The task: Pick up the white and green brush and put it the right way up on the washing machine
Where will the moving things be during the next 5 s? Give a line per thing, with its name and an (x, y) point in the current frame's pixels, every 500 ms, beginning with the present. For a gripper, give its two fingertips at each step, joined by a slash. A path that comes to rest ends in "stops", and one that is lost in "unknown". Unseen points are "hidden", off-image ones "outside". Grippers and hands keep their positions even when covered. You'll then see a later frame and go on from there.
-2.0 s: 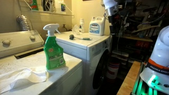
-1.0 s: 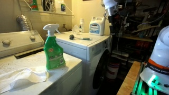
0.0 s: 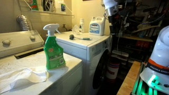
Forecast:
gripper: (118, 33)/(115, 37) (110, 29)/(107, 32) (99, 26)/(97, 28) (95, 28)/(94, 29) (94, 30)/(93, 30) (93, 33)/(92, 32) (91, 37)/(90, 36) (89, 39)/(88, 39) (87, 40)/(87, 40) (87, 40)/(86, 40) (86, 39)/(86, 39)

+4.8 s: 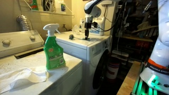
white and green brush: (80, 38) (80, 36) (80, 34) (81, 31) (80, 30) (78, 30) (78, 31) (78, 33) (78, 34) (78, 36) (79, 36)
gripper: (87, 40)/(86, 40) (87, 35)/(86, 35) (87, 32)/(87, 32) (86, 27)/(86, 29) (82, 25)/(82, 27) (78, 25)/(79, 27) (78, 25)/(78, 28) (78, 27)/(78, 30) (78, 25)/(79, 32) (79, 29)/(80, 35) (76, 27)/(76, 32)

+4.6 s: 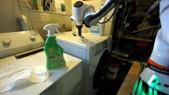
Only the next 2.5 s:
gripper: (79, 29)/(80, 36) (76, 25)/(75, 30) (79, 15)/(76, 19) (80, 13)/(77, 17) stops

